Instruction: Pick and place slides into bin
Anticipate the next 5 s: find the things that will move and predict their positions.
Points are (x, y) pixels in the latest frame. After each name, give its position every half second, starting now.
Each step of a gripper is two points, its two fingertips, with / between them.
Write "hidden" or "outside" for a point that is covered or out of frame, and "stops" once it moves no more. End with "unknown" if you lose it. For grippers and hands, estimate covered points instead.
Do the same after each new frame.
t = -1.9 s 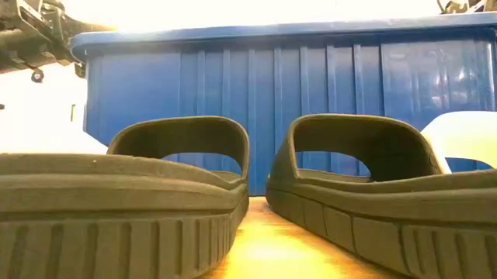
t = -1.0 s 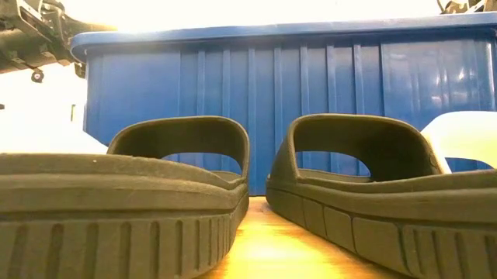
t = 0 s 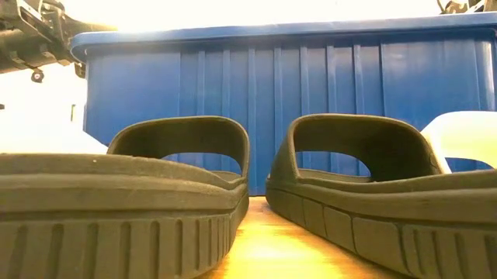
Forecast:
right gripper: (407, 29)/(415, 31) (407, 29)/(415, 31) (407, 29)/(415, 31) (407, 29)/(415, 31) (397, 18)/(406, 19) outside outside outside outside outside outside

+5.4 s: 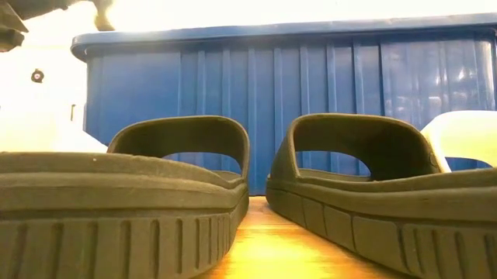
black slide sandal: (388, 195) (388, 195) (388, 195) (388, 195) (388, 195) (388, 195) (384, 190) (381, 190) (382, 159) (372, 95) (307, 40)
right gripper: outside outside outside outside outside (373, 128)/(344, 115) (350, 139)/(335, 125) (336, 137)/(327, 127) (325, 125)/(320, 118) (315, 109)/(311, 102) outside

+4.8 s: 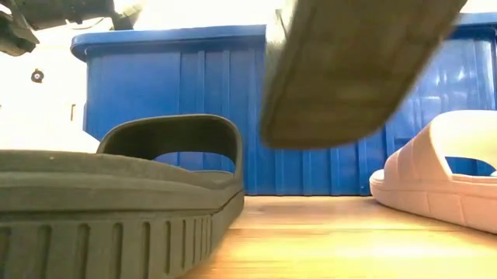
black slide sandal: (353, 62) (237, 6) hidden hidden hidden (248, 9) hidden hidden hidden hidden hidden
left gripper: outside (151, 0)/(143, 4) (157, 0)/(147, 3) (160, 0)/(149, 2) (158, 0)/(148, 2) outside outside outside (131, 11)/(124, 14) (141, 18)/(133, 20) (144, 21)/(136, 24)
right gripper: outside outside outside outside outside outside (272, 43)/(268, 40) (291, 48)/(287, 45) (324, 56)/(318, 54) (353, 46)/(348, 43) (369, 38)/(364, 37)

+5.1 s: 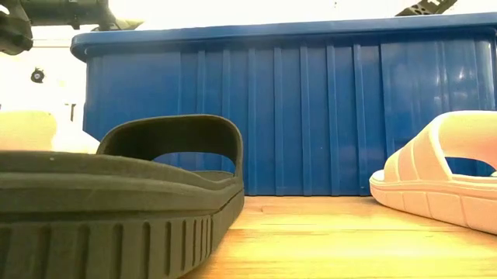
left gripper: (144, 22)/(137, 24) (145, 22)/(137, 24) (145, 22)/(137, 24) (145, 22)/(137, 24) (145, 22)/(137, 24) (148, 17)/(141, 20) (151, 13)/(144, 16) outside outside outside outside
right gripper: (371, 37)/(367, 36) (371, 37)/(366, 36) (370, 37)/(363, 36) (363, 40)/(353, 37) (355, 30)/(342, 24) outside outside outside outside (352, 10)/(356, 12) (355, 15)/(359, 17)

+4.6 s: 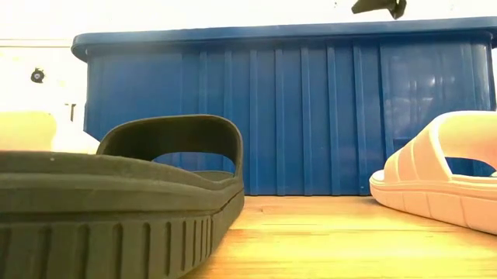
black slide sandal: (120, 200) (120, 200) (120, 200) (120, 200) (120, 200) (121, 200) (124, 196) (127, 185) hidden hidden hidden
left gripper: outside outside outside (155, 29)/(193, 32) (162, 71)/(189, 77) (169, 124)/(185, 121) (175, 142)/(186, 133) (180, 143)/(187, 136) outside outside outside
right gripper: (352, 10)/(356, 12) (356, 17)/(360, 18) (358, 22)/(362, 24) (361, 26)/(365, 28) (364, 30)/(368, 31) stops

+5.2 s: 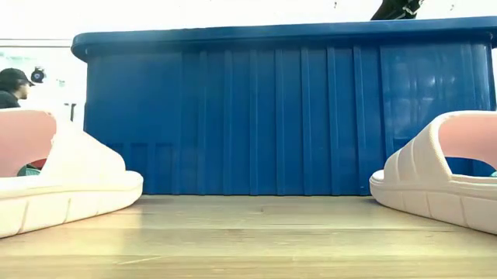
black slide sandal: hidden hidden (303, 9) (302, 12) (304, 14) (332, 16) hidden hidden hidden hidden hidden
left gripper: outside outside outside (299, 19)/(294, 16) (304, 21)/(299, 17) outside outside outside outside outside (349, 50)/(315, 50)
right gripper: (363, 31)/(367, 33) (363, 31)/(367, 33) (368, 27)/(372, 29) (384, 16)/(389, 19) (390, 22)/(394, 25) (394, 26)/(399, 28) (408, 28)/(413, 30) stops

